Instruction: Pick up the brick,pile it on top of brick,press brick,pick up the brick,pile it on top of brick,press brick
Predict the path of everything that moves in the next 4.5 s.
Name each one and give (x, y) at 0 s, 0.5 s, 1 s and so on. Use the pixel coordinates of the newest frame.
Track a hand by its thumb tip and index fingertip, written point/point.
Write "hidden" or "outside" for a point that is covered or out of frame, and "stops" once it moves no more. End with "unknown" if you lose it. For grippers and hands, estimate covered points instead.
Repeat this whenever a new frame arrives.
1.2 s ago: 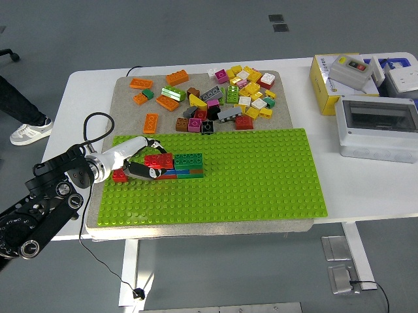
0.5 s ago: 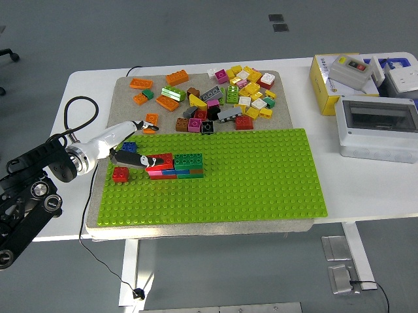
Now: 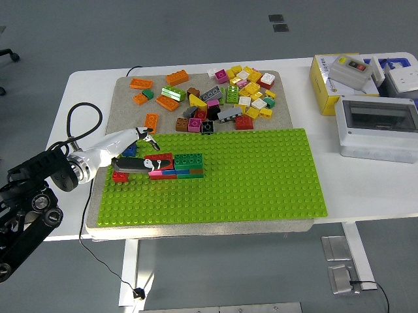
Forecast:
white five-fingered robot hand: (170, 162)/(159, 150) (172, 170)/(161, 158) (174, 171)/(163, 162) (172, 170)/(162, 164) (177, 162)/(167, 154) (156, 151)/(148, 140) (110, 153)/(104, 132) (101, 145)/(104, 126) (117, 143)/(123, 125) (127, 144)/(135, 127)

